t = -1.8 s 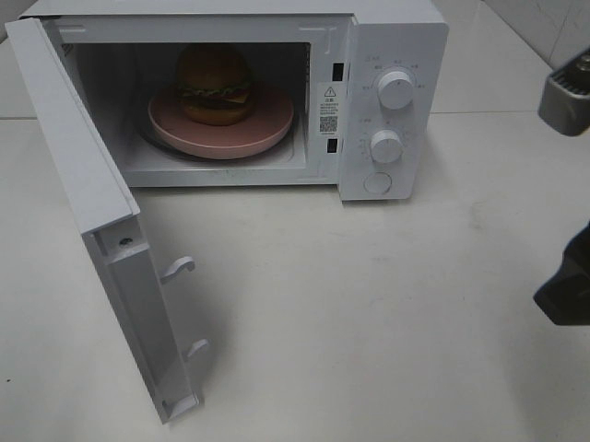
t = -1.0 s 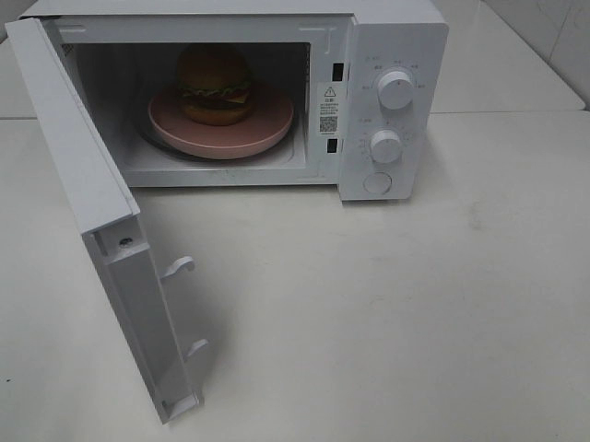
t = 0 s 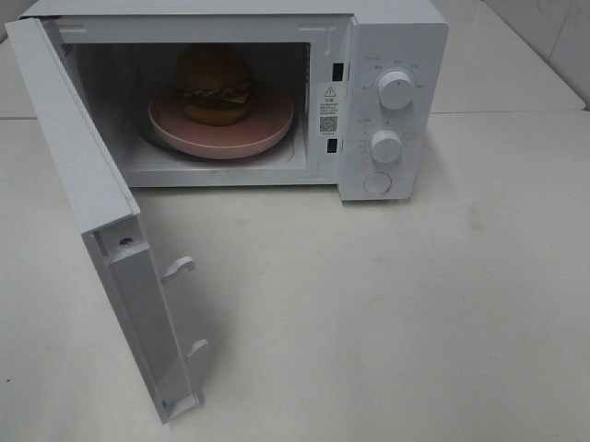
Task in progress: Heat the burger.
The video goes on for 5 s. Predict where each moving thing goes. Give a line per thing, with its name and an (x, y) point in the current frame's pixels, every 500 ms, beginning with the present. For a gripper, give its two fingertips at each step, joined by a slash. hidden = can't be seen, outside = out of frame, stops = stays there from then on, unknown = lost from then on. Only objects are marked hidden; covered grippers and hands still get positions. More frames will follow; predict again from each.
white microwave door: (100, 203) (100, 203) (100, 203) (100, 203) (100, 203) (100, 203) (100, 203) (100, 203) (100, 203) (105, 201) (132, 188)

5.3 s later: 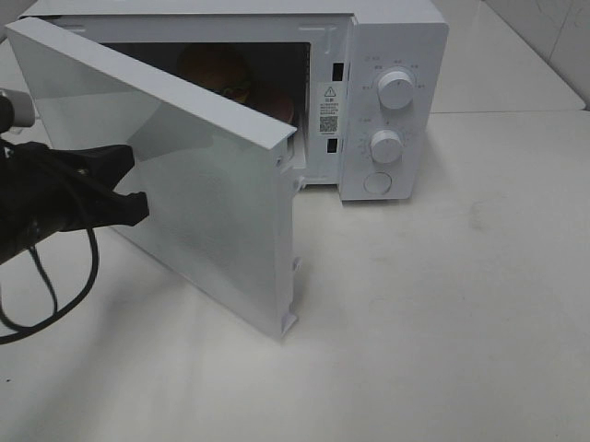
white microwave door: (163, 171) (189, 134) (195, 115) stops
left gripper: (126, 152)/(132, 157) (175, 115)/(181, 119) (207, 91)/(213, 95) (231, 99)/(237, 103) (237, 131)/(244, 136) (267, 235)/(272, 242) (130, 253)/(129, 262) outside outside outside outside

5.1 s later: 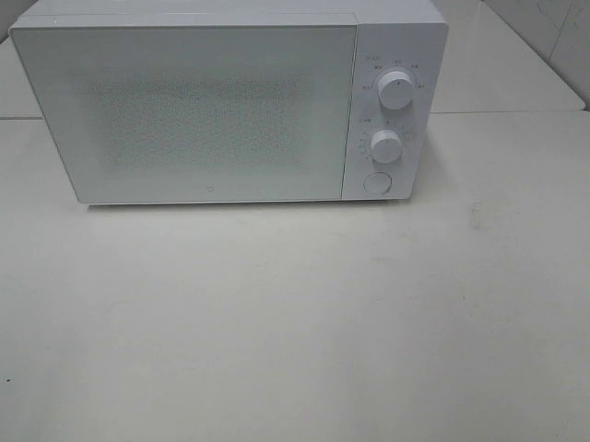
right gripper: outside outside outside outside outside outside (549, 89)/(586, 72) (535, 73)/(574, 59) (515, 79)/(563, 78) (471, 117)/(528, 121) (417, 159)/(481, 160)

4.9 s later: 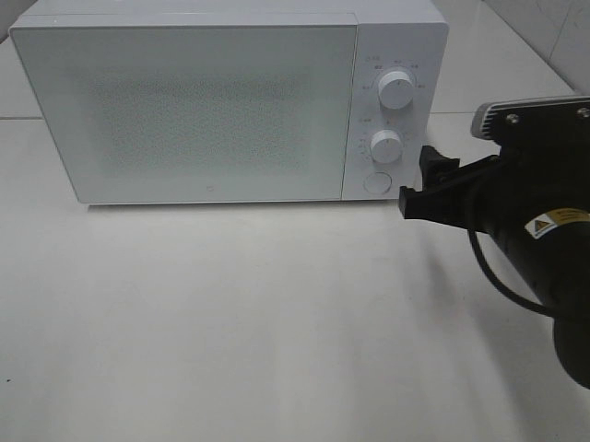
right gripper: (427, 157)/(490, 159) (395, 161)/(463, 162) (378, 159)/(451, 159) (361, 153)/(445, 152) (354, 148)/(442, 148) (357, 143)/(439, 144) (370, 142)/(406, 144) (371, 140)/(405, 148) (375, 135)/(401, 156) (381, 132)/(395, 161) (385, 130)/(389, 162)

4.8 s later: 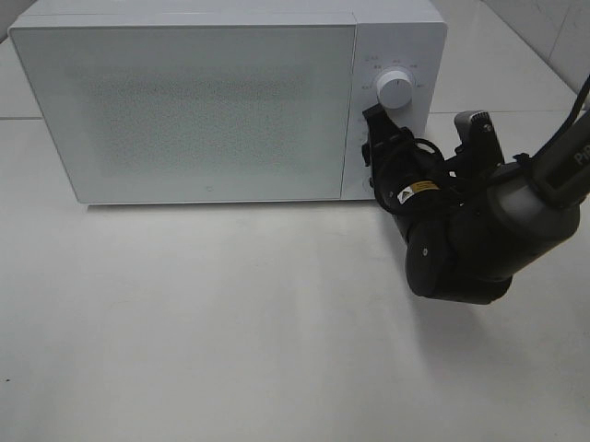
right gripper: (383, 131)/(392, 162) (388, 130)/(384, 163) (391, 131)/(377, 163) (394, 132)/(375, 161) (394, 132)/(375, 161) (392, 128)/(374, 164) (384, 112)/(369, 177) (367, 158)/(373, 153) (409, 192)/(419, 153) (477, 219)/(489, 171) (537, 249)/(556, 192)

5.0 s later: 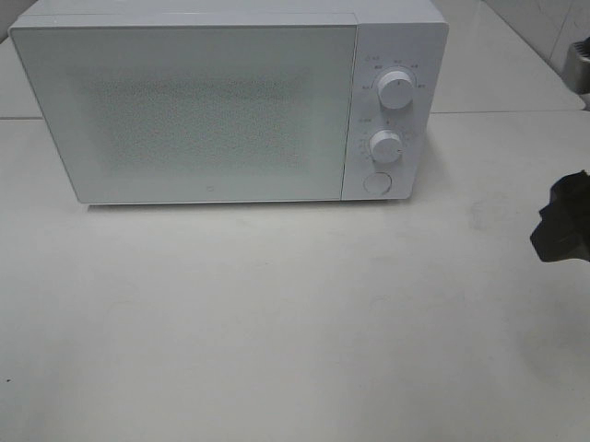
right gripper: (537, 249)/(556, 192) outside outside outside outside outside outside (519, 89)/(558, 67) (524, 113)/(569, 115) (473, 182)/(541, 183) (422, 196)/(493, 196)

